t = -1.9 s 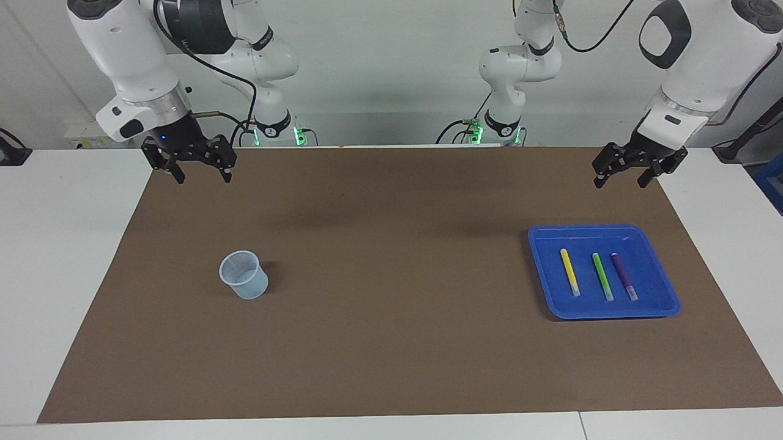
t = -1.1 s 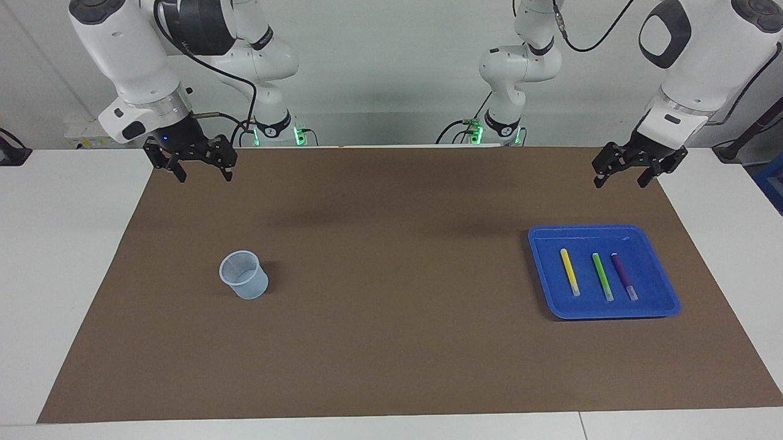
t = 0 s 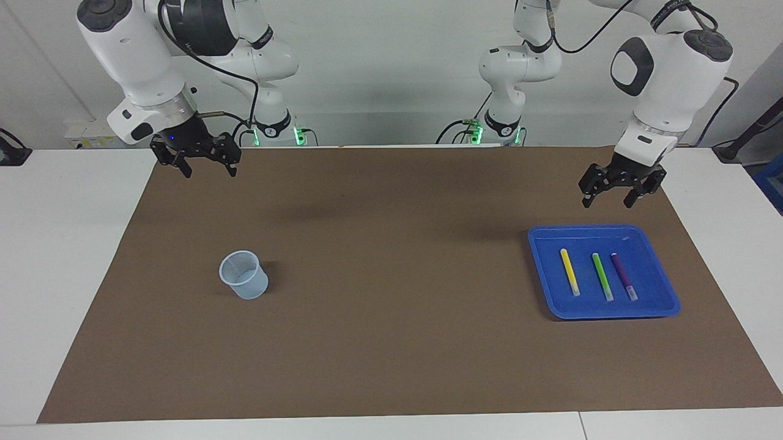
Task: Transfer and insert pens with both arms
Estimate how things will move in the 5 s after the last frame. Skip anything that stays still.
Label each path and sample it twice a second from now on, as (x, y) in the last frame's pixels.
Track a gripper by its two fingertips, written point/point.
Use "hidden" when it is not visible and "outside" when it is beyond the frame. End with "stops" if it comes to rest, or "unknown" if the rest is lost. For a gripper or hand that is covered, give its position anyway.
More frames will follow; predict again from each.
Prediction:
yellow pen: (569, 273) (569, 273) (569, 273) (569, 273) (569, 273) (569, 273) (569, 273) (569, 273) (569, 267) (570, 251) (525, 231)
robot's left gripper: (588, 205)/(627, 205) (586, 205)/(625, 204) (582, 217)/(620, 217) (583, 249)/(618, 248) (584, 266)/(618, 264) (576, 276)/(607, 275) (569, 291)/(596, 290) (571, 294)/(586, 293) (573, 289)/(579, 289) (575, 275)/(581, 275) (536, 252)/(542, 251)
robot's right gripper: (191, 175)/(233, 174) (194, 173)/(235, 172) (195, 172)/(236, 171) (195, 171)/(236, 170) (196, 172)/(236, 170) (196, 171)/(237, 170) (198, 171)/(238, 170) (198, 170)/(238, 169) (198, 170)/(238, 169) (200, 170)/(240, 169) (218, 173)/(257, 168)

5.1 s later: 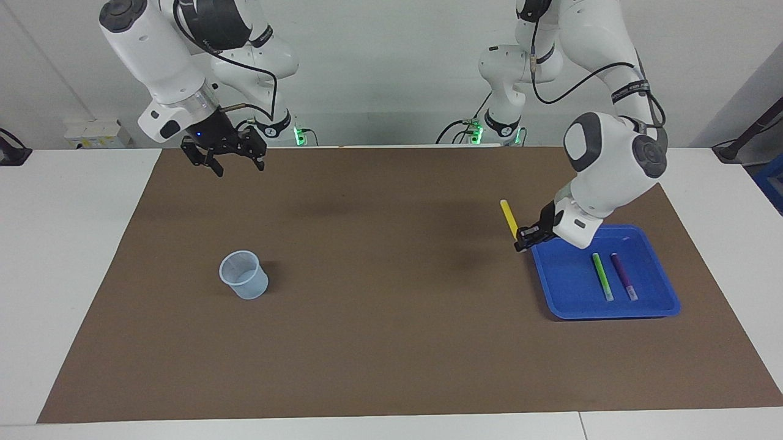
yellow pen: (513, 226) (444, 213) (419, 214) (405, 216) (386, 216) (380, 218) (380, 217) (380, 216) (381, 216) (380, 216) (367, 220)
robot's left gripper: (519, 249)/(524, 248) (456, 237)/(460, 234) (435, 235)/(437, 231) (423, 235)/(424, 230) (399, 233)/(399, 227) (398, 233)/(398, 227) (397, 232)/(397, 226) (397, 232)/(397, 226) (397, 231)/(397, 225) (397, 231)/(397, 225) (399, 236)/(399, 215)
robot's right gripper: (223, 173)/(261, 168) (260, 174)/(293, 170) (293, 196)/(324, 185) (331, 214)/(353, 203) (347, 207)/(370, 195) (347, 209)/(368, 196) (352, 216)/(367, 202) (360, 212)/(373, 199) (360, 212)/(370, 202) stops

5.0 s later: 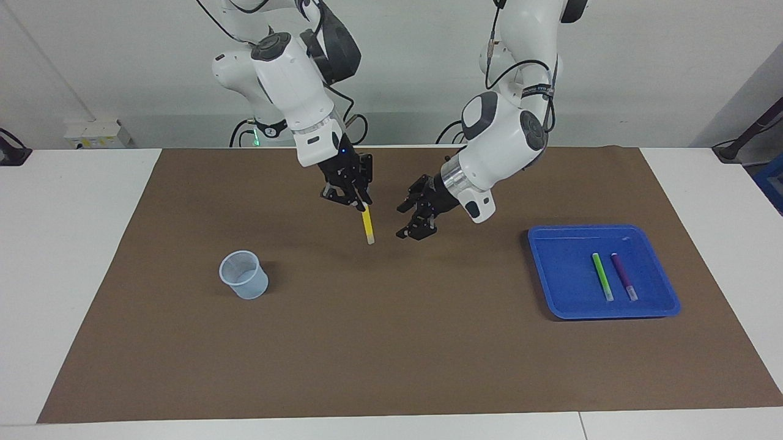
yellow pen: (366, 220) (363, 219) (302, 220) (249, 227) (227, 237) (232, 256) (240, 258) (252, 268) (245, 270) (238, 272) (237, 273)
green pen: (602, 276) (602, 276) (602, 276) (602, 276) (602, 276) (602, 276) (602, 276) (602, 276) (603, 268) (603, 260) (559, 246)
robot's left gripper: (400, 236)/(399, 214) (436, 246)/(441, 222) (498, 252)/(517, 239) (569, 264)/(600, 263) (602, 290)/(634, 292) (608, 292)/(639, 296) (604, 292)/(634, 295) (601, 289)/(619, 292) (602, 283)/(609, 284) (603, 273)/(609, 274) (559, 261)/(564, 260)
robot's right gripper: (363, 210)/(368, 204) (360, 210)/(365, 205) (298, 212)/(304, 207) (235, 220)/(242, 215) (222, 228)/(229, 224) (229, 249)/(236, 244) (235, 250)/(242, 245) (222, 253)/(253, 232) (243, 218)/(281, 200) (259, 204)/(298, 190) (297, 192)/(336, 186)

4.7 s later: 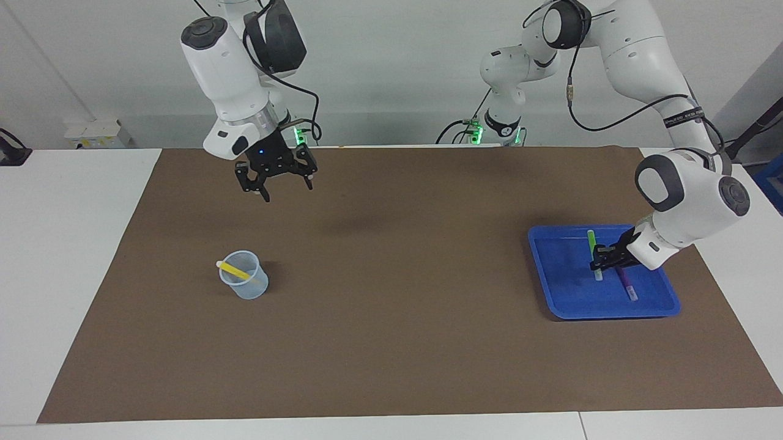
green pen: (595, 255) (540, 241) (486, 227) (447, 220) (418, 215) (399, 212) (400, 213) (400, 213) (400, 213) (398, 213) (367, 214)
robot's left gripper: (593, 268)/(598, 269) (540, 257)/(545, 256) (490, 242)/(493, 238) (451, 235)/(453, 230) (428, 229)/(429, 223) (408, 227)/(409, 221) (409, 227)/(410, 221) (408, 227)/(410, 221) (408, 226)/(409, 221) (410, 232)/(414, 212) (450, 245)/(464, 220)
robot's right gripper: (271, 199)/(310, 188) (309, 191)/(347, 185) (334, 185)/(369, 183) (349, 190)/(380, 189) (372, 195)/(399, 195) (383, 196)/(401, 196) (381, 197)/(397, 198) (379, 201)/(389, 201) (382, 201)/(388, 201) (383, 202)/(389, 203) (355, 205)/(362, 205)

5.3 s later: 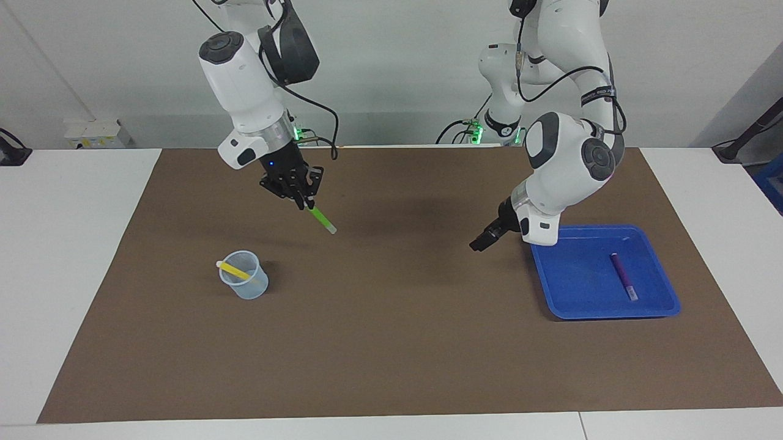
green pen: (318, 215) (261, 211) (234, 222) (225, 239) (229, 246) (234, 255) (242, 267) (239, 267) stops
robot's left gripper: (474, 248)/(494, 229) (538, 255)/(569, 252) (581, 266)/(614, 264) (614, 278)/(651, 278) (620, 287)/(656, 287) (616, 290)/(650, 290) (617, 288)/(650, 287) (614, 289)/(646, 288) (616, 289)/(643, 289) (619, 289)/(640, 289) (620, 287)/(635, 287)
robot's right gripper: (304, 207)/(311, 207) (245, 202)/(254, 200) (217, 210)/(226, 208) (212, 231)/(221, 229) (217, 238)/(226, 236) (221, 245)/(231, 242) (222, 241)/(261, 234) (274, 216)/(314, 214) (302, 202)/(341, 202) (314, 192)/(351, 193) (314, 192)/(351, 193)

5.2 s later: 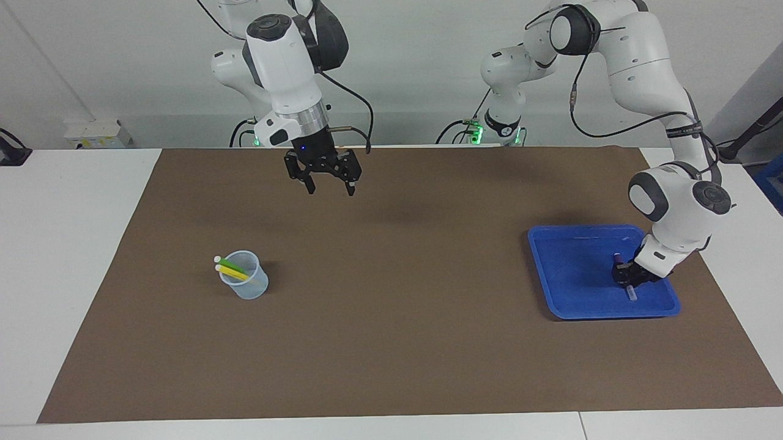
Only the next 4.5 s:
purple pen: (625, 276) (620, 271) (616, 264) (606, 256) (569, 241) (533, 234) (498, 231) (456, 223) (424, 217) (424, 217)
robot's left gripper: (624, 287)/(632, 287) (617, 279)/(624, 279) (617, 272)/(623, 272) (609, 264)/(614, 265) (572, 251)/(576, 250) (536, 246)/(538, 244) (502, 242)/(504, 238) (462, 237)/(464, 232) (430, 226)/(432, 221) (433, 228)/(435, 222)
robot's right gripper: (314, 192)/(351, 193) (315, 192)/(351, 193) (316, 192)/(352, 193) (322, 189)/(356, 190) (317, 194)/(349, 195) (327, 195)/(354, 195) (355, 188)/(377, 189) (378, 190)/(398, 190) (388, 197)/(404, 198) (389, 197)/(403, 198)

